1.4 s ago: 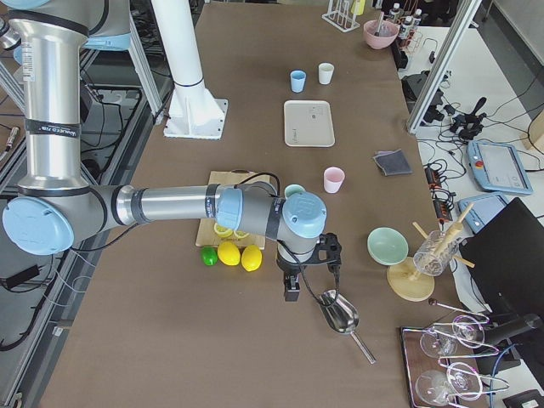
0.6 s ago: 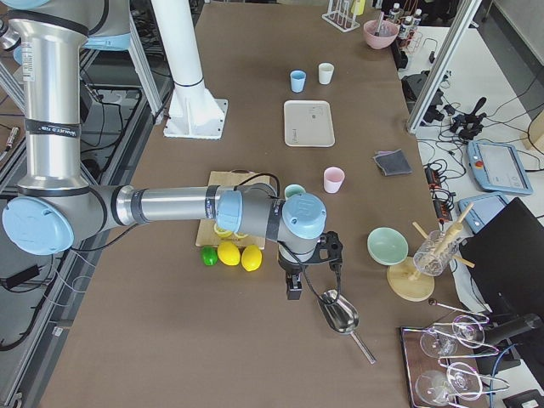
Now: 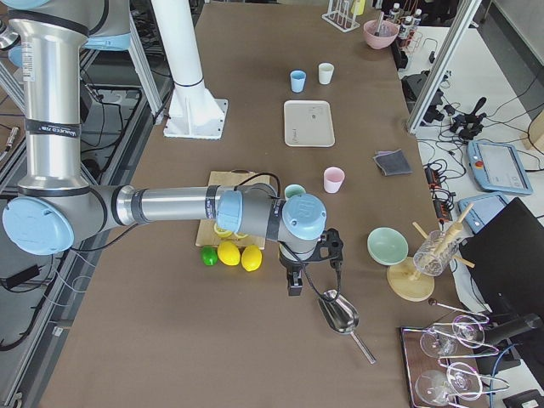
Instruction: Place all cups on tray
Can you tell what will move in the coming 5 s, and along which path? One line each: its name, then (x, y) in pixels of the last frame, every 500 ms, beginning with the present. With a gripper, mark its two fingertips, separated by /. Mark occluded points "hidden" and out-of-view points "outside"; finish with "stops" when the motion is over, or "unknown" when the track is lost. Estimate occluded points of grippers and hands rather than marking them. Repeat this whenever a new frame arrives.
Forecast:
green cup: (294, 197) (294, 197) (294, 197) (294, 197) hidden hidden (294, 197) (294, 197) (294, 197) (295, 196) (301, 177)
robot's left gripper: outside outside outside outside outside/(318, 2) (313, 15)/(314, 20) (313, 26)/(314, 30) stops
robot's right gripper: (289, 255)/(292, 287) (289, 255)/(293, 287) (291, 254)/(296, 286) (295, 253)/(301, 284) (305, 233)/(310, 262) (309, 212)/(311, 238) (309, 198)/(310, 222) (308, 186)/(308, 208) (298, 191)/(298, 212) (294, 195)/(293, 214) (299, 192)/(299, 198)

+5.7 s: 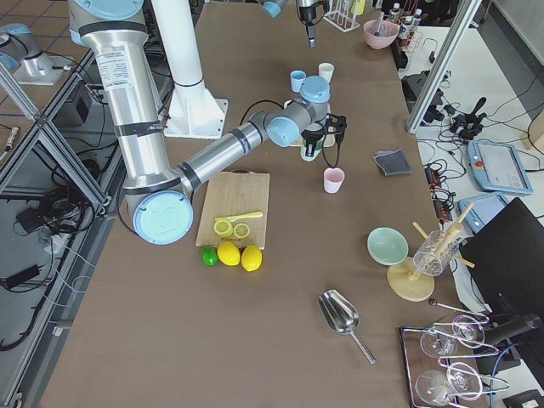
green cup: (310, 149) (314, 138) (313, 129) (305, 126) (302, 125) (302, 122) (301, 123) (301, 126) (300, 128) hidden hidden
robot's left gripper: (311, 41)/(312, 46) (301, 59)/(301, 65) (299, 64)/(299, 70) (298, 68)/(298, 74) (297, 77)/(297, 81) (302, 73)/(302, 73) (306, 67)/(306, 67) (308, 68)/(308, 69) (307, 78)/(307, 79) (302, 90)/(302, 91) (296, 97)/(296, 97)
robot's right gripper: (311, 154)/(310, 155) (314, 141)/(314, 142) (314, 132)/(314, 133) (306, 130)/(306, 131) (303, 127)/(302, 127) (303, 124)/(303, 124) (302, 126)/(302, 126) (302, 127)/(301, 131) (318, 106)/(314, 122) (343, 118)/(342, 136) (355, 143)/(356, 161)

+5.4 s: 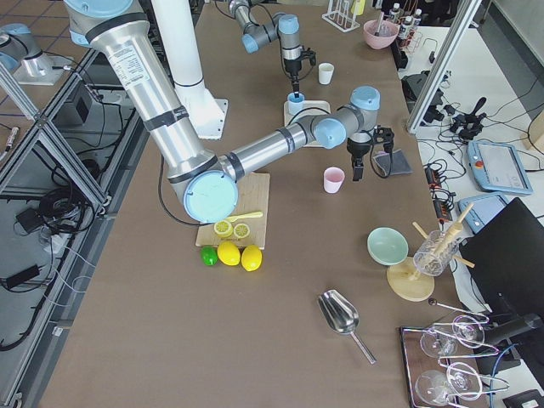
pink cup: (333, 179) (333, 179) (333, 179) (338, 164) (343, 150) (343, 137) (338, 125) (331, 124) (327, 124) stops
cream white cup: (326, 73) (326, 73) (326, 73) (326, 73) (326, 73) (326, 73) (326, 73) hidden hidden hidden (338, 69)
robot's left gripper: (296, 94)/(296, 97) (307, 74)/(308, 83) (318, 57)/(319, 66) (325, 50)/(325, 58) (330, 43)/(329, 52) (334, 47)/(332, 56) (335, 53)/(333, 62) (331, 58)/(328, 67) (327, 65)/(325, 71) (332, 64)/(332, 65) (337, 63)/(337, 63)
robot's right gripper: (354, 160)/(355, 179) (344, 168)/(344, 187) (337, 172)/(337, 190) (334, 178)/(334, 187) (342, 164)/(342, 164) (345, 137)/(345, 137) (337, 129)/(337, 129) (330, 129)/(330, 129) (324, 127)/(324, 128) stops

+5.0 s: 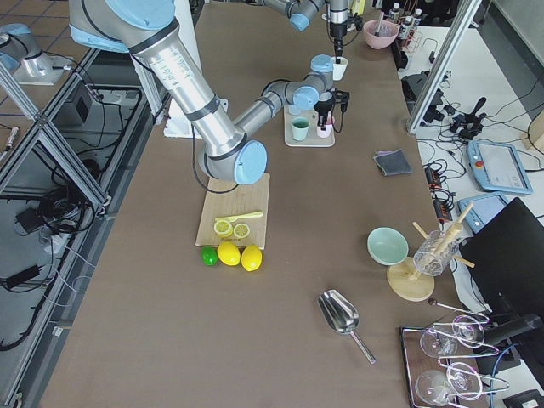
cream white cup: (338, 69) hidden hidden (315, 105) hidden (315, 105) stops
robot's left gripper: (337, 63)/(337, 63) (329, 74)/(330, 74) (319, 90)/(319, 90) (316, 98)/(316, 98) (324, 82)/(324, 89) (340, 44)/(338, 54) (340, 15)/(336, 24) (332, 14)/(328, 23) outside/(326, 7) outside outside
robot's right gripper: (323, 129)/(323, 129) (333, 119)/(330, 129) (347, 114)/(342, 130) (352, 119)/(347, 136) (355, 129)/(351, 147) (356, 153)/(354, 175) (337, 211)/(339, 237) (312, 270)/(316, 299) (313, 276)/(315, 309) (316, 263)/(320, 295) (301, 258)/(306, 289)

